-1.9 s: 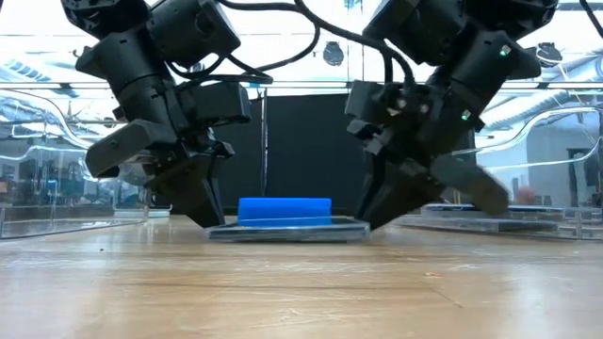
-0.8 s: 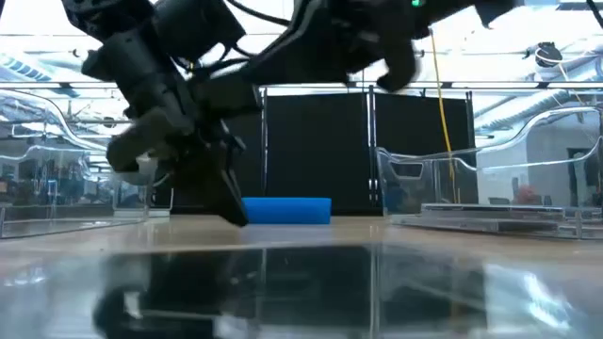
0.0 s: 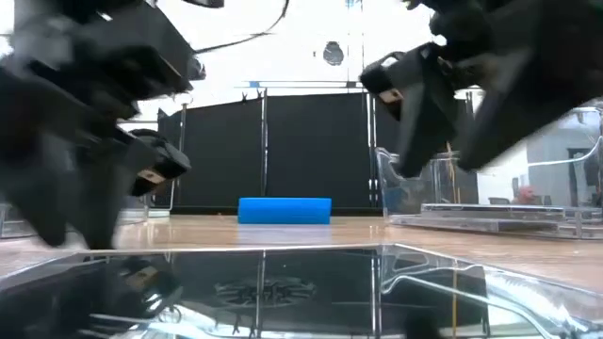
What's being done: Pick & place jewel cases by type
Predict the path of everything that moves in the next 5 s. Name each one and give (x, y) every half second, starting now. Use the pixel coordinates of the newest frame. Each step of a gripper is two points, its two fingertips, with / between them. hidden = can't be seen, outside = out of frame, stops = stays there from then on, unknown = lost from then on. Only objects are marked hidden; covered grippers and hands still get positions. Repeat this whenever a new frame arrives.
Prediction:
clear jewel case: (287, 293) (287, 293) (287, 293) (287, 293) (287, 293) (289, 293) (318, 291) (422, 284) (488, 281) (493, 281) (489, 277)
clear plastic bin: (504, 183) (504, 183) (504, 183) (504, 183) (504, 183) (504, 183) (496, 183) (457, 183) (433, 183) stops
robot's left gripper: (110, 252)/(74, 248) (65, 211)/outside (222, 60)/(219, 58) outside outside outside outside outside outside (304, 337)/(303, 337) (313, 333)/(312, 334)
robot's right gripper: (444, 179)/(402, 176) (440, 200)/(395, 191) (415, 98)/(368, 111) outside outside/(452, 4) outside (540, 107)/(509, 114) (562, 193)/(523, 191) (598, 113)/(561, 114) outside outside

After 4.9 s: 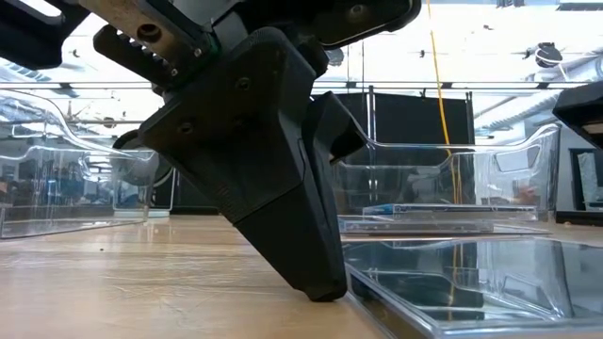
clear jewel case: (495, 281) (466, 264) (480, 193) (400, 139) (343, 122) (344, 97) (347, 54) (351, 11) (363, 28) (375, 45) (400, 89)
robot's left gripper: (309, 335)/(308, 336) (325, 325)/(324, 326) (351, 315)/(350, 316) (345, 318)/(343, 319) (343, 319)/(342, 320) (368, 296)/(367, 297) (383, 151)/(383, 151) (344, 54)/(344, 54) (358, 60)/(358, 60) (365, 88)/(365, 88) (371, 129)/(371, 129)
robot's right gripper: outside outside (447, 158)/(447, 158) (450, 114)/(441, 112) (454, 85)/(430, 81) (439, 74)/(420, 71) outside outside outside (372, 57)/(372, 57) (389, 124)/(389, 124)

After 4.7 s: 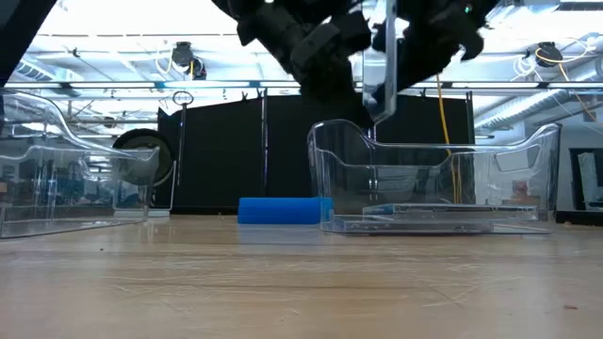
clear jewel case: (380, 52) (414, 114) (448, 176) (462, 201) stops
robot's left gripper: (371, 116)/(371, 116) (374, 127)/(374, 127) (370, 55)/(370, 54) (305, 12)/(305, 12) (206, 15)/(206, 14) (190, 24)/(190, 23) (201, 70)/(201, 69) (220, 78)/(221, 77) (224, 129)/(226, 133) (262, 166)/(260, 183) (259, 194)/(258, 214)
robot's right gripper: (376, 85)/(376, 85) (396, 129)/(396, 129) (413, 55)/(413, 55) outside (439, 0)/(439, 0) (459, 46)/(459, 46) (460, 68)/(460, 68) (470, 70)/(470, 71) (457, 79)/(457, 80) stops

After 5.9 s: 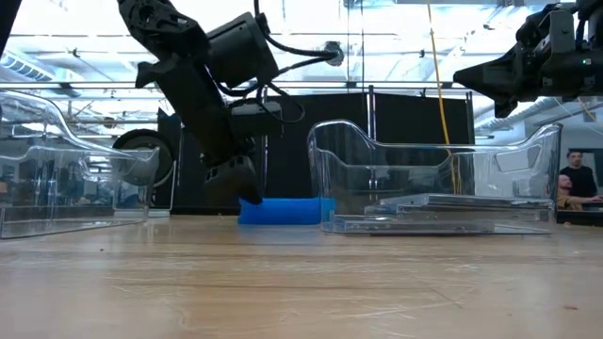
blue translucent case: (285, 204) (278, 200) (269, 204) (268, 204) (270, 204) (272, 204) (269, 198) (267, 193) hidden hidden (106, 33)
robot's left gripper: (253, 207)/(253, 210) (247, 219)/(246, 221) (244, 201)/(243, 205) (250, 192)/(244, 212) (255, 197)/(248, 228) (254, 207)/(249, 234) (250, 214)/(251, 223) (256, 156)/(257, 160) (223, 32)/(224, 35) outside outside

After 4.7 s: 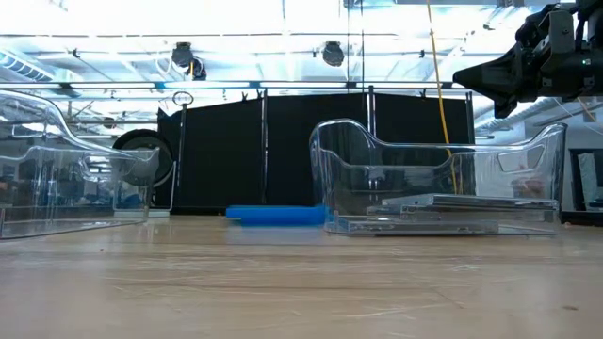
blue translucent case: hidden (120, 22) (115, 33) hidden hidden (108, 68) (49, 115) (43, 131) (40, 143) (38, 143) (38, 190)
robot's left gripper: outside outside outside outside outside (99, 9)/(98, 5) (22, 67)/(19, 65) (27, 84)/(20, 81) (30, 87)/(19, 87) (68, 55)/(61, 47) (103, 18)/(99, 1)

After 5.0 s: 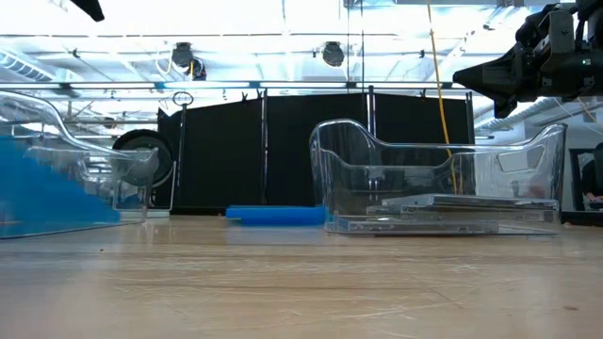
blue translucent case: (38, 193) (61, 222) stops
robot's left gripper: (102, 18)/(99, 2) (146, 29)/(149, 18) (261, 96)/(261, 105) (275, 172)/(273, 193) (246, 199)/(246, 219) (248, 207)/(251, 224) (247, 217)/(248, 219) (246, 214)/(246, 215) (250, 197)/(250, 222) (241, 201)/(244, 235) (249, 208)/(257, 236)

